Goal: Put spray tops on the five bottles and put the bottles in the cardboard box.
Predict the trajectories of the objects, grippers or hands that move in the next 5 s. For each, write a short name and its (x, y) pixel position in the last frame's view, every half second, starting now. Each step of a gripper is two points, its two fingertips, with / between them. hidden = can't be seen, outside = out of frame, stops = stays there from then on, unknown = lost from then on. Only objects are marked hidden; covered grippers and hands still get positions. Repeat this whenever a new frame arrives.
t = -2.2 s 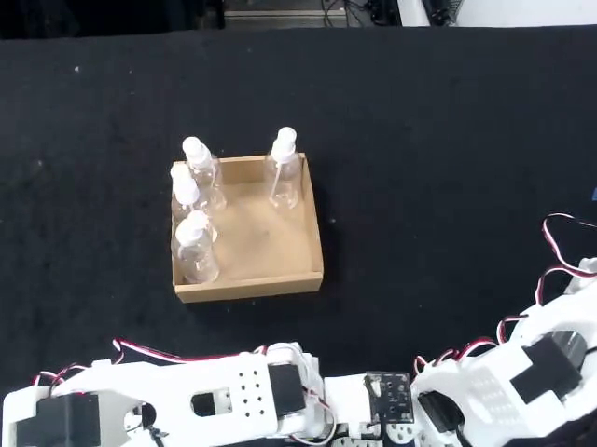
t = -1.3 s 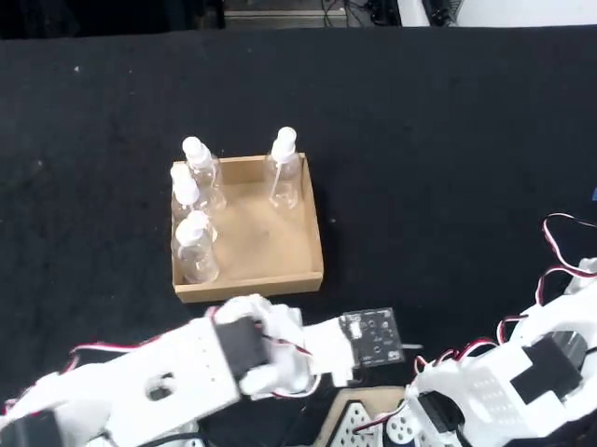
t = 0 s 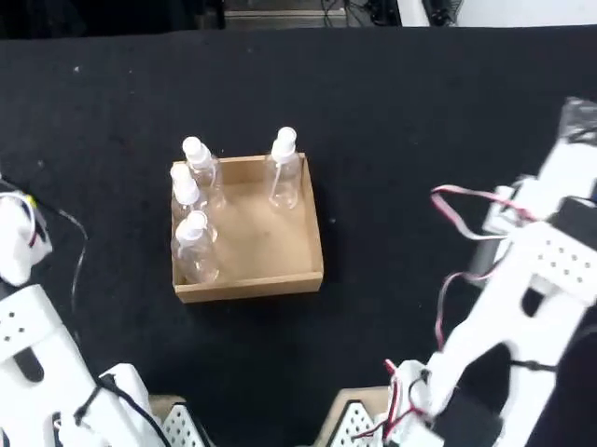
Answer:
clear plastic bottle: (506, 230) (404, 231) (399, 237) (395, 243) (392, 248) stops
white spray top with tube: hidden hidden hidden hidden (80, 296) (75, 307) (69, 319) (67, 323) stops
left gripper: (14, 184)/(0, 191) (45, 250)/(21, 256) (47, 242)/(25, 248) (50, 234)/(29, 239) (51, 228)/(33, 233) outside outside outside (40, 319)/(20, 292) (73, 338)/(56, 303) (89, 343)/(75, 309)
right gripper: (496, 210)/(534, 228) (387, 212)/(427, 218) (383, 220)/(422, 225) (378, 227)/(418, 232) (375, 233)/(414, 237) stops

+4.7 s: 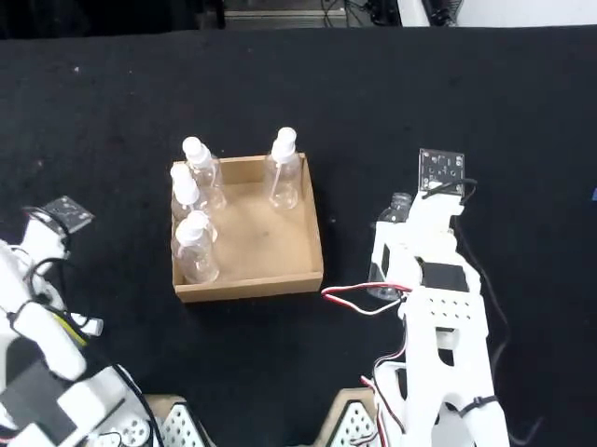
white spray top with tube: (67, 323) (67, 323) (68, 321) (65, 311) (63, 305) (68, 312) (69, 310) (69, 310) (60, 314) (52, 317) (49, 318)
left gripper: (86, 345)/(71, 308) (92, 342)/(78, 309) (93, 336)/(80, 308) (84, 319)/(69, 299) (87, 308)/(60, 289) (90, 321)/(68, 295) (103, 328)/(75, 294) (94, 322)/(75, 296) (84, 325)/(64, 299) (73, 328)/(53, 302) (73, 334)/(49, 304)

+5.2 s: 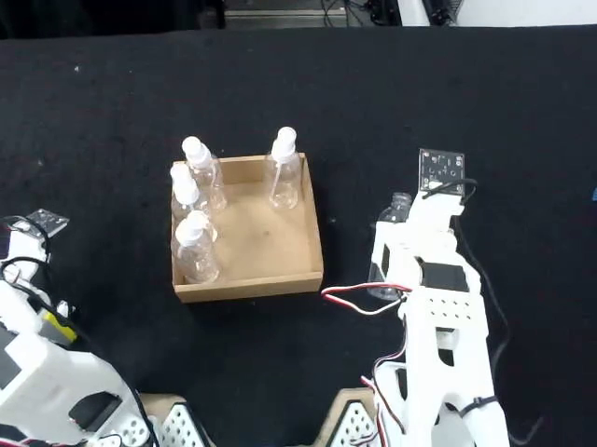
clear plastic bottle: (392, 248) (392, 248) (393, 242) (398, 208) (373, 199) (341, 197) (328, 197) stops
white spray top with tube: (49, 318) (49, 318) hidden hidden hidden (292, 61) (315, 54) (316, 51) (311, 55) (312, 56) (317, 59)
left gripper: (76, 337)/(49, 304) (68, 333)/(49, 305) (33, 292)/(11, 268) (11, 180)/(1, 171) (122, 110)/(99, 105) (265, 55)/(222, 51) (344, 20)/(296, 17) (345, 16)/(296, 12) (341, 24)/(291, 17) (342, 25)/(293, 17) (347, 27)/(298, 19)
right gripper: (375, 233)/(414, 237) (375, 233)/(414, 237) (377, 223)/(417, 227) (373, 190)/(425, 190) (345, 184)/(398, 176) (310, 186)/(361, 169) (297, 187)/(346, 167) stops

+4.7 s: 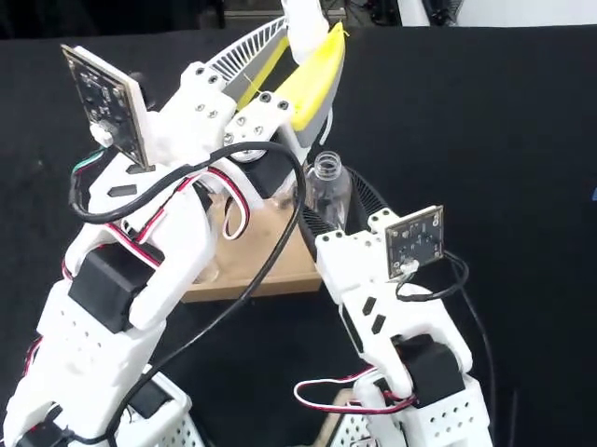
clear plastic bottle: (328, 197) (328, 197) (328, 197) (328, 197) (327, 197) (320, 200) (311, 202) (302, 205) (299, 208) (298, 210) (295, 210)
white spray top with tube: (312, 55) (320, 61) (328, 68) (320, 91) (319, 142) (315, 158) (310, 163) (304, 169) (302, 175) (302, 176) (297, 176)
left gripper: (341, 23)/(292, 16) (351, 30)/(301, 21) (360, 39)/(311, 29) (348, 72)/(305, 63) (349, 106)/(296, 92) (286, 130)/(241, 122) (206, 152)/(174, 154) (126, 173)/(107, 186) (137, 191)/(121, 200) (140, 197)/(124, 206) (140, 196)/(124, 205)
right gripper: (297, 187)/(346, 167) (297, 187)/(346, 167) (297, 187)/(346, 167) (297, 187)/(346, 167) (295, 189)/(345, 168) (289, 191)/(338, 172) (282, 193)/(331, 176) (275, 196)/(324, 180) (272, 195)/(320, 181) (272, 198)/(319, 183) (269, 202)/(313, 186)

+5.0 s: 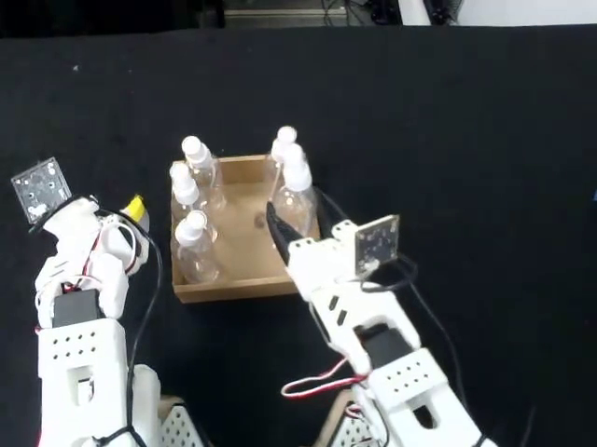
clear plastic bottle: (295, 210) (292, 213) (289, 216) (287, 219) (286, 223) (285, 224) (287, 227) (291, 241) stops
white spray top with tube: (297, 176) (292, 180) (288, 184) (285, 187) (282, 191) (282, 192) (281, 199) (290, 230) (293, 232) (286, 226) (285, 221)
left gripper: (140, 196)/(124, 205) (140, 198)/(125, 207) (141, 200)/(125, 208) (141, 201)/(125, 210) (142, 203)/(126, 211) (142, 204)/(126, 212) (137, 204)/(121, 213) (129, 205)/(114, 215) stops
right gripper: (269, 202)/(313, 186) (267, 206)/(310, 191) (265, 209)/(307, 196) (263, 213)/(304, 199) (261, 217)/(301, 203) (260, 219)/(301, 204) (260, 222)/(306, 205) (257, 227)/(312, 207) (257, 227)/(312, 207) (257, 223)/(312, 203) (256, 211)/(313, 189)

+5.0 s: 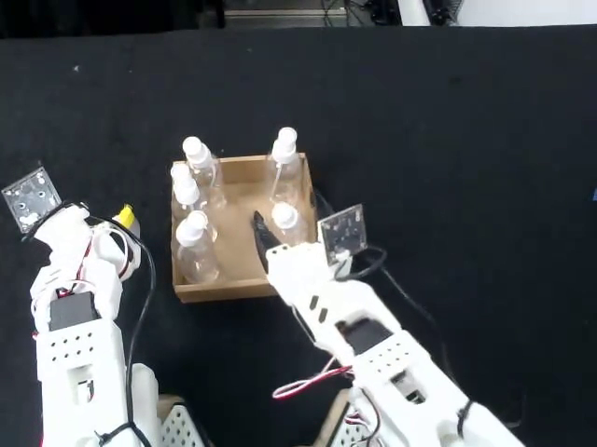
left gripper: (129, 205)/(114, 215) (126, 205)/(111, 215) (114, 209)/(102, 217) (95, 229)/(85, 234) (95, 264)/(86, 266) (114, 291)/(104, 292) (115, 297)/(106, 299) (119, 298)/(110, 299) (123, 298)/(113, 299) stops
right gripper: (256, 211)/(313, 189) (282, 169)/(345, 149) (343, 148)/(388, 138) (408, 184)/(422, 186) (403, 239)/(413, 241) (394, 267)/(403, 269) (389, 275)/(398, 277) (386, 277)/(395, 278) (379, 282)/(388, 282) (371, 286)/(380, 286) (368, 287)/(378, 286)

